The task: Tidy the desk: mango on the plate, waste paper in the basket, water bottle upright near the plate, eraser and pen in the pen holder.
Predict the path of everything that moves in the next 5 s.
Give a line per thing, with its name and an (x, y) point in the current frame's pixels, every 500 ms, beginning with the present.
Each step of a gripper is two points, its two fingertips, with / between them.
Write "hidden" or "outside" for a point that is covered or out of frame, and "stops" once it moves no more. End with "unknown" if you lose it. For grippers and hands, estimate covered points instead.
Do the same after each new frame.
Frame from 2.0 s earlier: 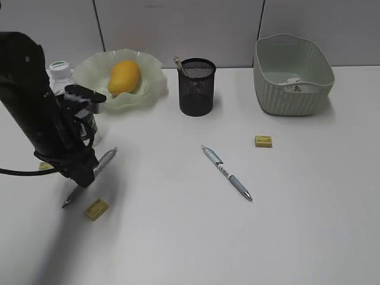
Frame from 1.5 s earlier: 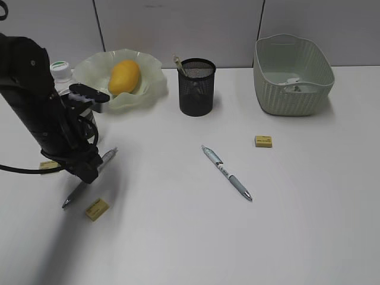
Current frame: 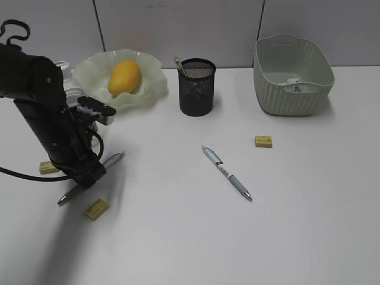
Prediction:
grey and white pen: (91, 178) (86, 173) (125, 174) (162, 124) (166, 68) (176, 30) (189, 32) (193, 41) (196, 51) (198, 64) (201, 77)
robot's left gripper: (84, 182)/(88, 184) (78, 175)/(82, 178) (118, 177)/(122, 180) (157, 131)/(161, 133) (174, 43)/(179, 45) (172, 12)/(178, 13) (191, 21)/(197, 22) (195, 36)/(199, 36) (198, 50)/(202, 51) (199, 62)/(203, 62) (195, 61)/(208, 63)

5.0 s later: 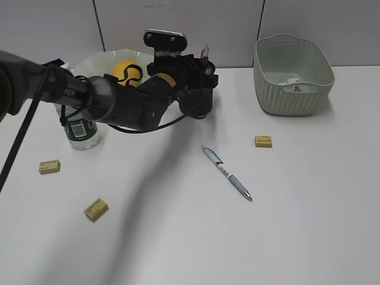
robot's left gripper: (195, 61)/(208, 63) (195, 59)/(209, 61) (196, 34)/(212, 37) (174, 36)/(192, 40) (124, 74)/(143, 81) (27, 32)/(48, 35) outside outside outside stops

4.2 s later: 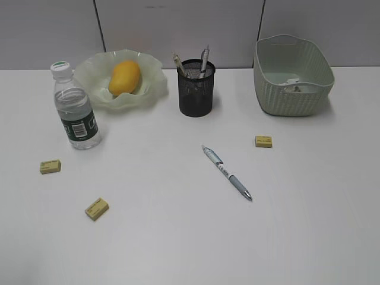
robot's right gripper: outside outside outside outside outside outside outside (375, 75)/outside (280, 86)/(302, 83) (236, 88)/(256, 85) (216, 125)/(235, 122)

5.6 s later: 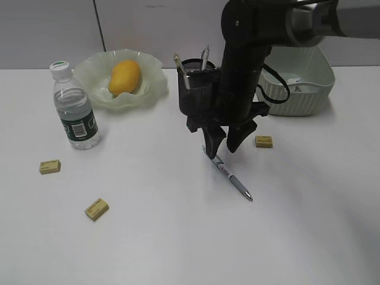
blue-grey pen: (227, 173) (227, 173) (227, 173) (226, 175) (226, 176) (223, 148) (223, 123) (213, 55) (203, 21) (201, 14) (199, 29)
robot's right gripper: (210, 152)/(229, 148) (211, 165)/(230, 160) (215, 172)/(231, 167) (217, 175)/(230, 171) (221, 174)/(226, 172) (219, 147)/(224, 145) (221, 127)/(226, 126) (212, 60)/(217, 59) (204, 26)/(209, 24) (201, 23)/(206, 22) (198, 39)/(203, 38)

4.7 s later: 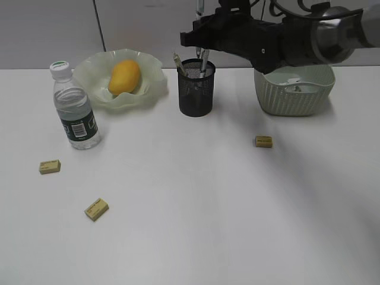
blue-grey pen: (199, 18) (198, 37) (196, 54) (194, 71) (193, 80) stops
robot's right gripper: (199, 28)/(204, 27) (198, 44)/(203, 43) (197, 53)/(205, 51) (193, 61)/(210, 57) (209, 58)/(229, 54) (254, 65)/(273, 64) (312, 58)/(332, 55) (352, 69)/(374, 67) outside outside outside

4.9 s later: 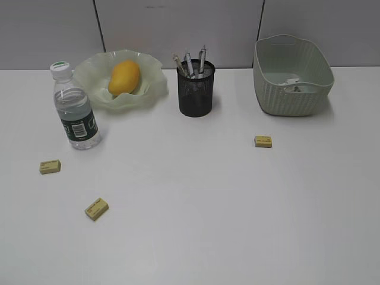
robot's left gripper: outside outside outside outside outside outside outside outside (7, 153)/(40, 146) (23, 158)/(54, 151) (33, 159)/(60, 153)

